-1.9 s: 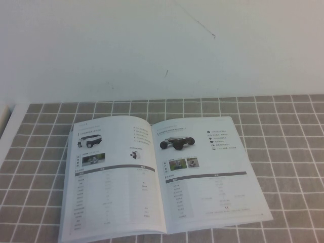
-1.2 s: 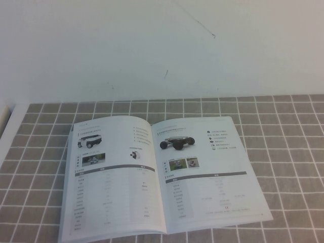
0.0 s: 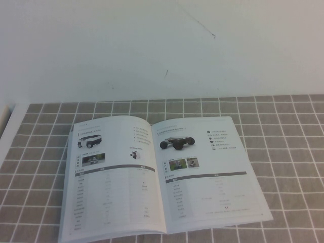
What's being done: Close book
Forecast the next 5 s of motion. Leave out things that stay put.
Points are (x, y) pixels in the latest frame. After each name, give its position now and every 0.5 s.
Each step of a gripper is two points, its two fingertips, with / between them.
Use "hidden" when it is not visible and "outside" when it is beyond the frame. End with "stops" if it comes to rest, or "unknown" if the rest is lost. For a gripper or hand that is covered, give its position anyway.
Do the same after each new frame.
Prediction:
white robot catalogue book: (160, 177) (160, 177) (160, 177) (160, 177) (160, 177) (160, 177) (160, 177) (160, 177) (160, 177) (161, 176) (166, 171)
left gripper: outside outside outside outside (27, 205)/(27, 208) (40, 195)/(40, 200) (62, 180)/(62, 185) (83, 164)/(84, 171) (75, 163)/(76, 169) (73, 159)/(73, 165) (91, 147)/(91, 152)

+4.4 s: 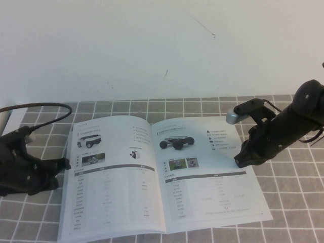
white robot catalogue book: (160, 177) (165, 172) (169, 168) (177, 166) (190, 170) (203, 173) (208, 175) stops
left gripper: (69, 161)/(70, 168) (87, 149)/(88, 155) (105, 137)/(106, 142) (124, 128)/(124, 133) (142, 124)/(142, 129) (160, 120)/(160, 125) (144, 100)/(144, 107) (79, 99)/(77, 109) (17, 125)/(14, 138) outside outside
right gripper: (235, 159)/(239, 166) (235, 159)/(239, 166) (235, 159)/(239, 166) (233, 157)/(236, 164) (227, 153)/(230, 159) (221, 148)/(224, 155) (217, 146)/(220, 153) (216, 146)/(219, 153) outside outside outside

